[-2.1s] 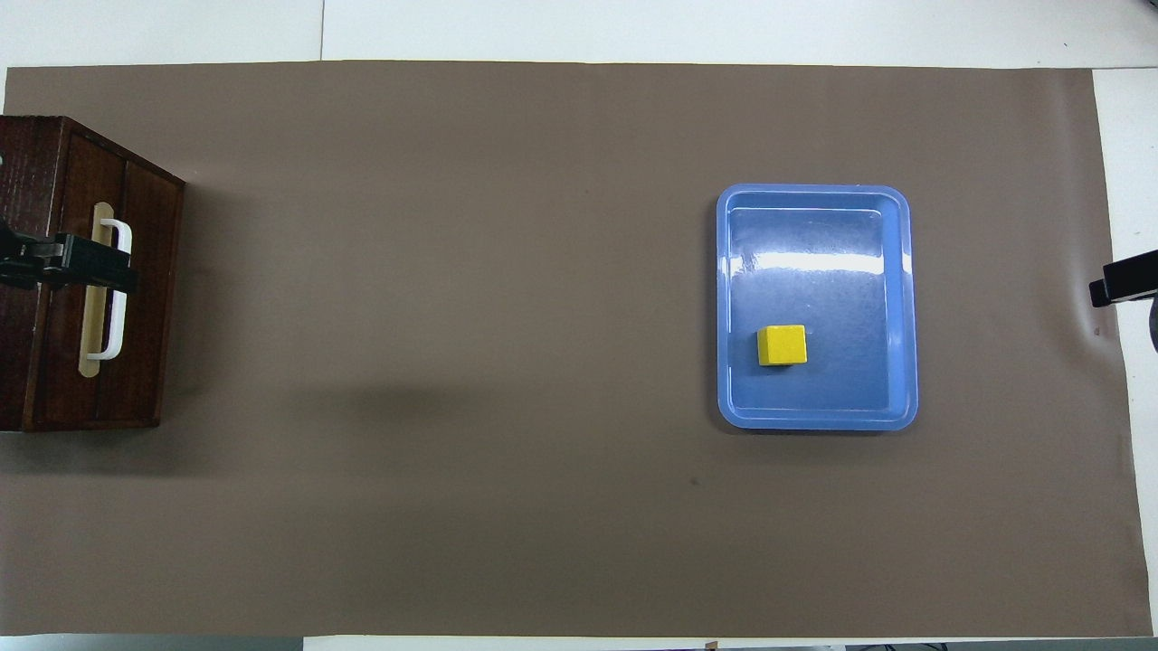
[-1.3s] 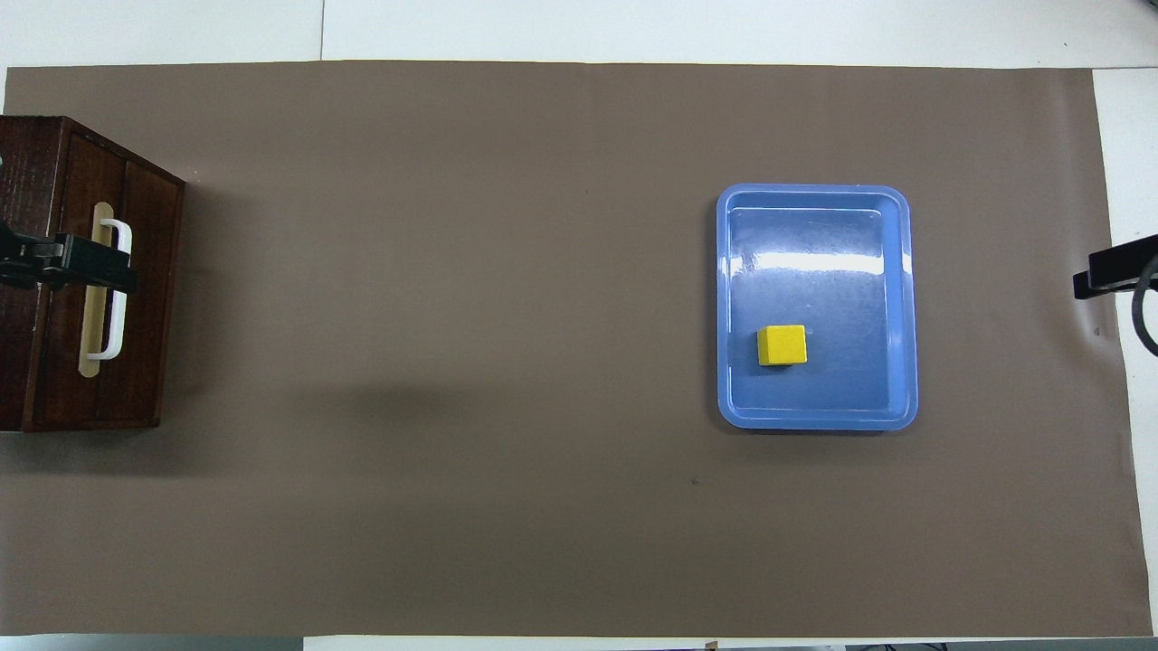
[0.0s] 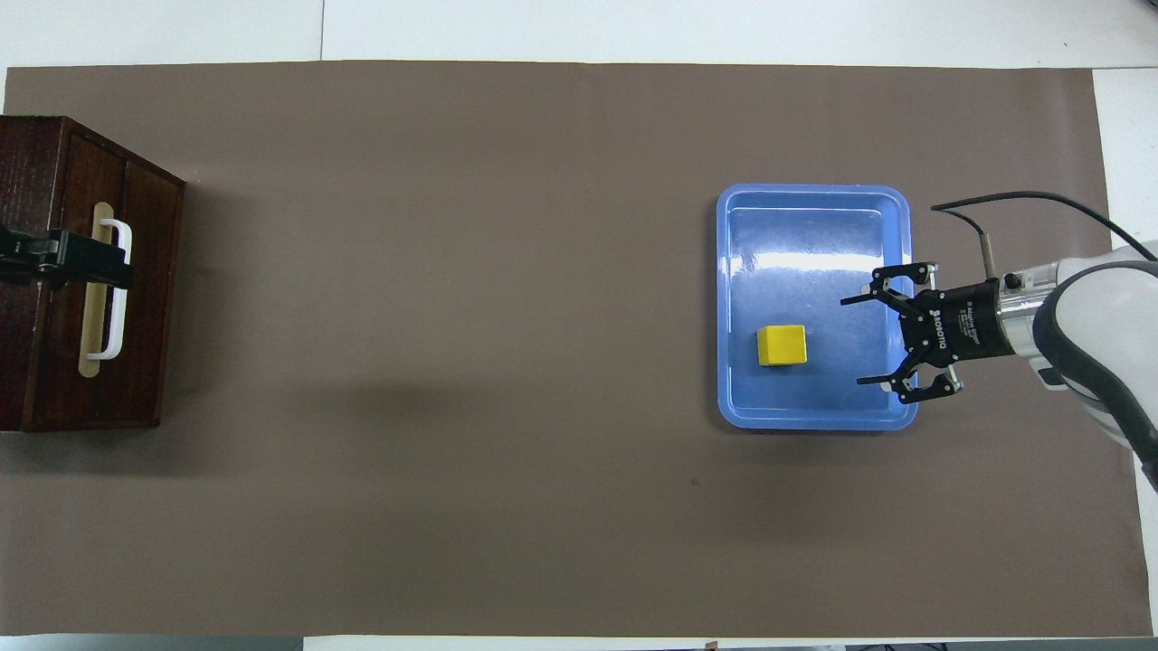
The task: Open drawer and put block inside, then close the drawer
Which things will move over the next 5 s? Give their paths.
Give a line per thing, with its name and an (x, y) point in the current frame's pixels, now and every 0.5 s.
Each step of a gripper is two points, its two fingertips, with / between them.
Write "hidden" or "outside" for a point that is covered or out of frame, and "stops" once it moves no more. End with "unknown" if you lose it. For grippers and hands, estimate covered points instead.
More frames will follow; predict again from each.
yellow block: (782, 345) (782, 345) (782, 345) (782, 345) (782, 345) (783, 340) (778, 302) (694, 253) (591, 280) (546, 295) (536, 294)
robot's left gripper: (120, 278)/(24, 276) (120, 277)/(23, 275) (118, 268)/(21, 266) (118, 268)/(21, 266) (118, 268)/(21, 266) (118, 268)/(21, 266) (116, 268)/(19, 266) (116, 268)/(19, 266) (118, 256)/(21, 254) (127, 256)/(33, 239) (158, 275)/(71, 244)
robot's right gripper: (858, 375)/(842, 303) (829, 384)/(814, 317) (813, 369)/(801, 304) (803, 370)/(789, 306) (795, 370)/(781, 307) (787, 359)/(779, 322) (782, 323)/(776, 284) (697, 277)/(694, 232) (582, 312)/(577, 264) (554, 322)/(549, 274) (536, 325)/(534, 276)

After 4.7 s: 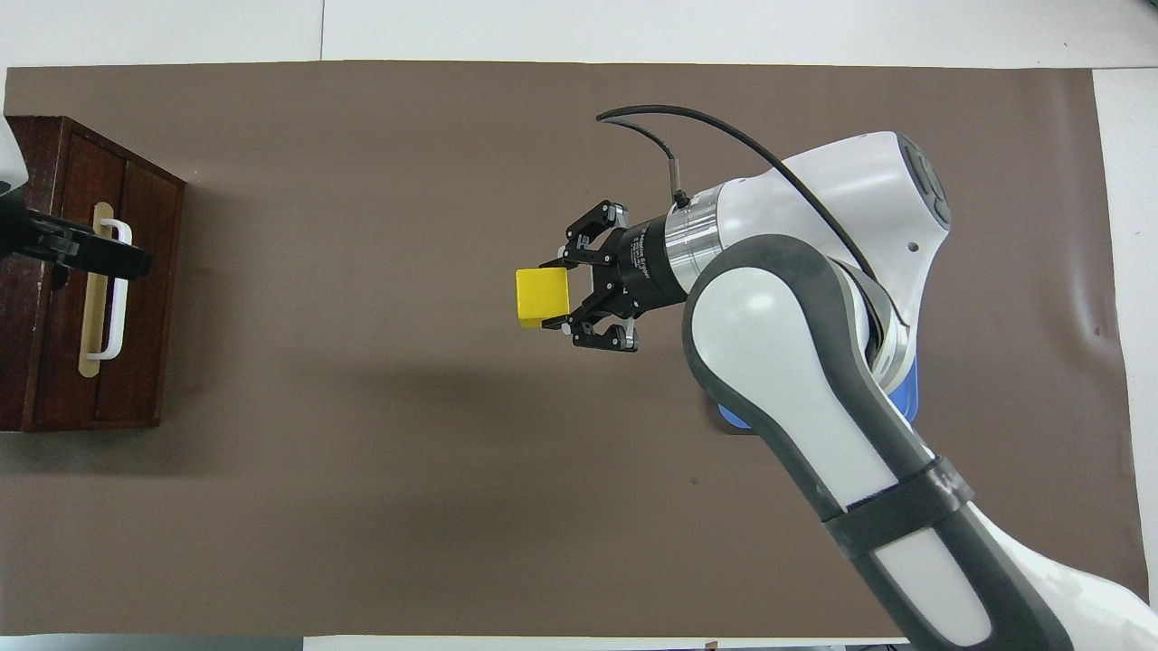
yellow block: (541, 295) (533, 294) (528, 293) (530, 294) (538, 293) (617, 249) (674, 228) (697, 226) (710, 227) (698, 234) (691, 237)
robot's left gripper: (137, 262)/(46, 235) (158, 276)/(69, 254) (162, 288)/(72, 284) (230, 275)/(144, 269) (243, 238)/(160, 224) (230, 252)/(147, 232) (201, 260)/(119, 241) (204, 273)/(124, 256) (184, 278)/(102, 256) (188, 287)/(107, 265) (194, 288)/(113, 268)
robot's right gripper: (548, 321)/(545, 273) (535, 323)/(533, 274) (533, 319)/(532, 270) (533, 319)/(532, 270) (539, 321)/(538, 272) (625, 269)/(629, 223) (674, 251)/(679, 205) (711, 248)/(715, 203) (711, 249)/(714, 204) (699, 256)/(700, 210) (691, 261)/(690, 214)

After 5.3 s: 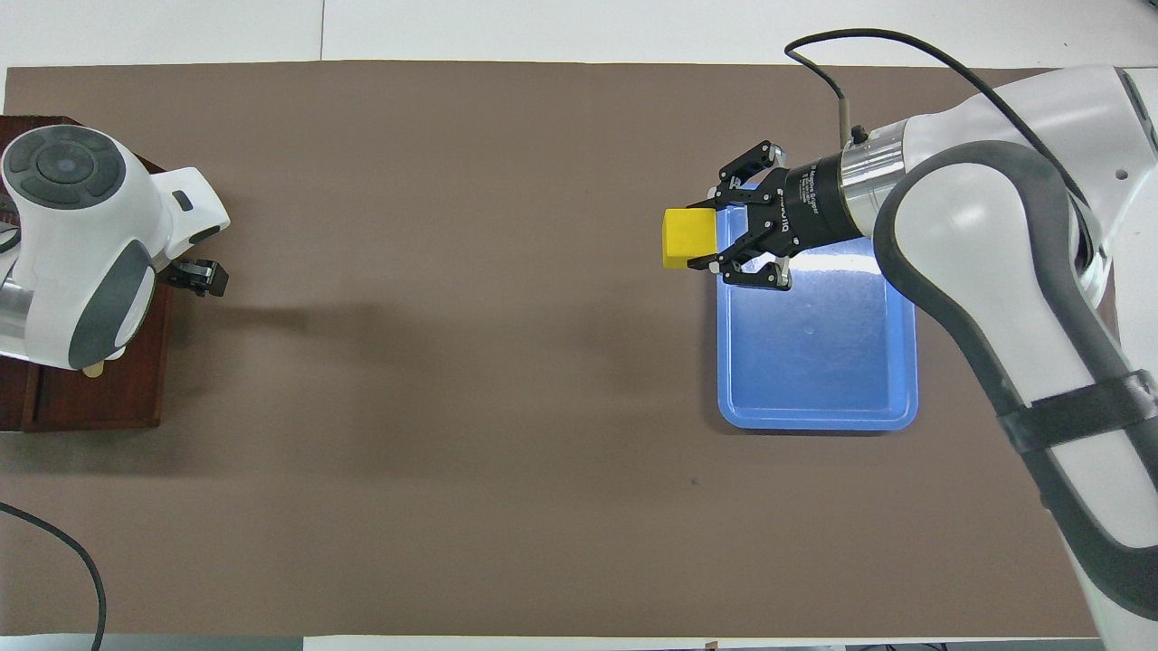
yellow block: (689, 237) (689, 237) (689, 237) (689, 234) (689, 231) (689, 231) (689, 231) (689, 231) (664, 238) (632, 244) (599, 251)
wooden drawer with white handle: (42, 284) (56, 284) (82, 284) (105, 284) (126, 285) (134, 286) stops
robot's left gripper: (198, 287)/(116, 269) (220, 284)/(139, 266) (255, 282)/(175, 266) (286, 287)/(208, 273) (307, 289)/(230, 276) (318, 290)/(241, 278) (313, 295)/(235, 282) (323, 287)/(242, 277) (326, 265)/(240, 258) (333, 258)/(246, 263) (372, 242)/(304, 293)
robot's right gripper: (691, 261)/(690, 214) (691, 260)/(689, 213) (691, 260)/(689, 213) (691, 257)/(690, 209) (691, 256)/(690, 209) (691, 256)/(690, 209) (691, 256)/(690, 209) (691, 256)/(690, 209) (674, 263)/(672, 215) (624, 271)/(624, 223) (609, 275)/(609, 227)

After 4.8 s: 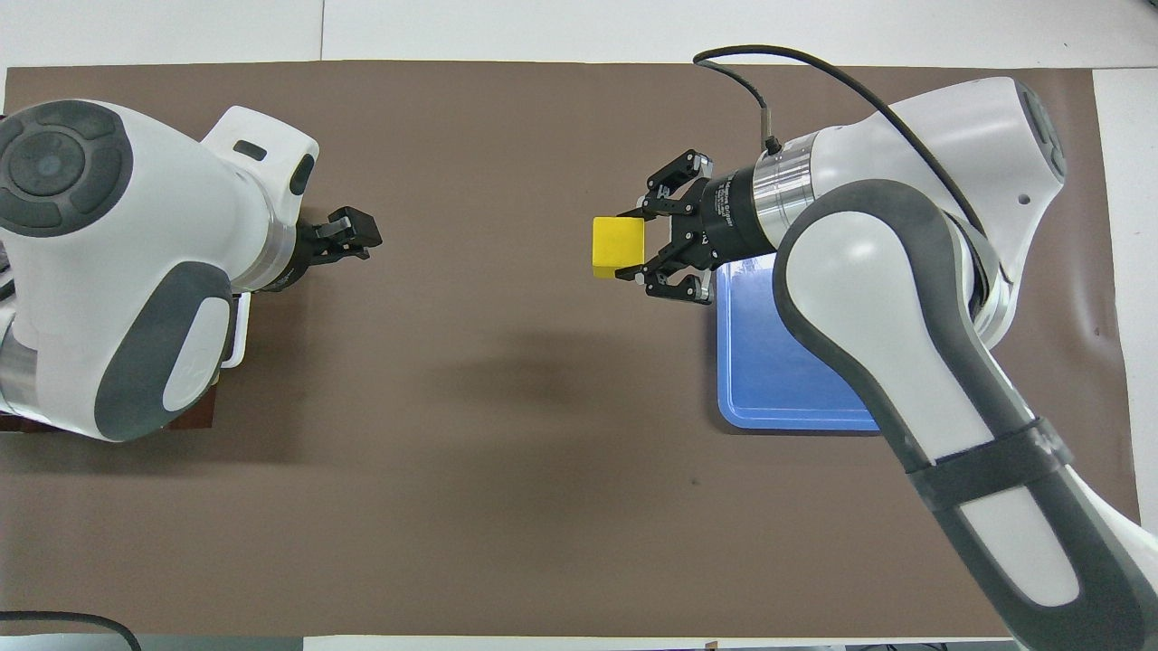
yellow block: (619, 246) (577, 256) (537, 268) (509, 280) (499, 288) stops
robot's left gripper: (357, 248)/(278, 280) (372, 235)/(318, 300) (367, 219)/(352, 304) (434, 249)/(436, 332) (458, 270)/(462, 351) (462, 259)/(467, 341) (466, 247)/(471, 330) (468, 250)/(473, 330) (474, 253)/(477, 331) (475, 266)/(475, 315) (475, 266)/(475, 315)
robot's right gripper: (620, 271)/(620, 223) (577, 282)/(579, 233) (529, 296)/(533, 247) (510, 306)/(516, 257) (497, 314)/(502, 264) (497, 313)/(502, 264) (497, 313)/(502, 264) (497, 312)/(502, 263) (498, 312)/(502, 263) (496, 315)/(501, 265) (500, 323)/(508, 249)

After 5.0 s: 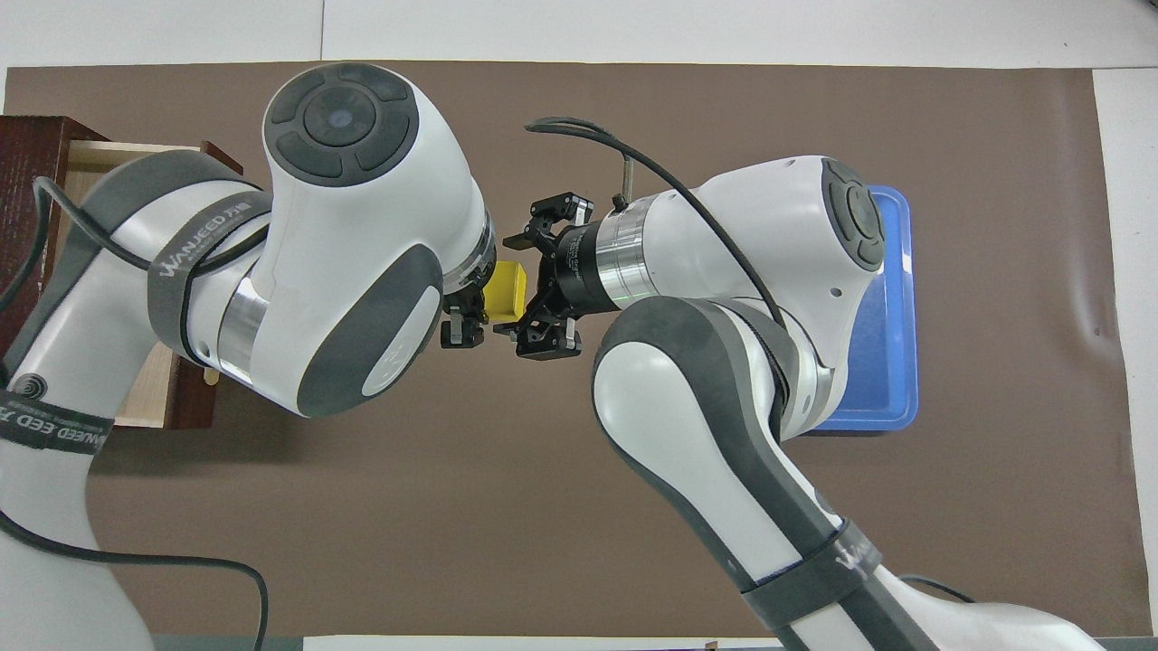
yellow block: (499, 289) (424, 270) (213, 247) (102, 254) (146, 274) (157, 279) (157, 280) (157, 280) (157, 280) (157, 280) hidden
robot's left gripper: (475, 266)/(475, 315) (415, 245)/(410, 294) (202, 225)/(193, 274) (90, 230)/(80, 277) (132, 249)/(124, 293) (149, 259)/(143, 301) (128, 240)/(118, 315) (65, 230)/(52, 317) (233, 244)/(218, 326) (248, 257)/(231, 330) (208, 265)/(187, 338)
robot's right gripper: (501, 325)/(509, 247) (519, 311)/(531, 227) (694, 275)/(684, 191) (850, 303)/(794, 237) (1031, 293)/(947, 268) (1141, 298)/(1038, 310) (1141, 309)/(1039, 316) (1125, 298)/(1026, 303) stops

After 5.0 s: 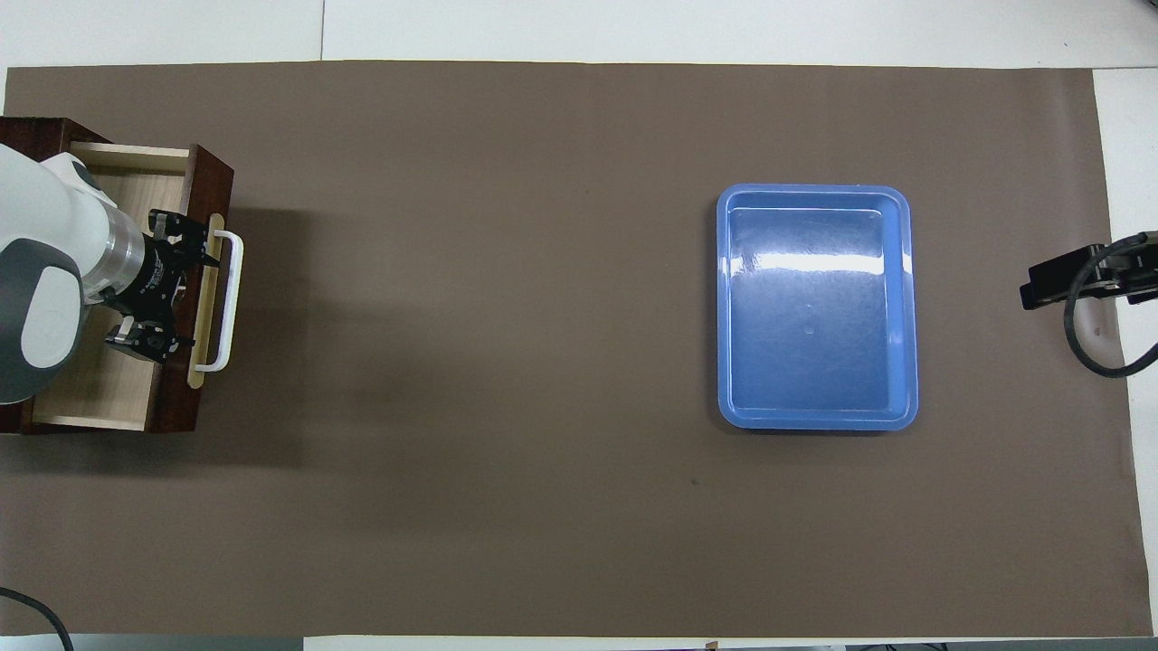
wooden drawer with white handle: (125, 288) (52, 286) (40, 286) stops
robot's left gripper: (206, 265)/(184, 338) (97, 268)/(73, 342) (78, 266)/(54, 342) (127, 266)/(87, 348) (187, 266)/(108, 323) (177, 280)/(81, 301) (217, 277)/(119, 289) (225, 285)/(125, 296) (188, 302)/(82, 315) (182, 291)/(77, 300) (196, 286)/(95, 290)

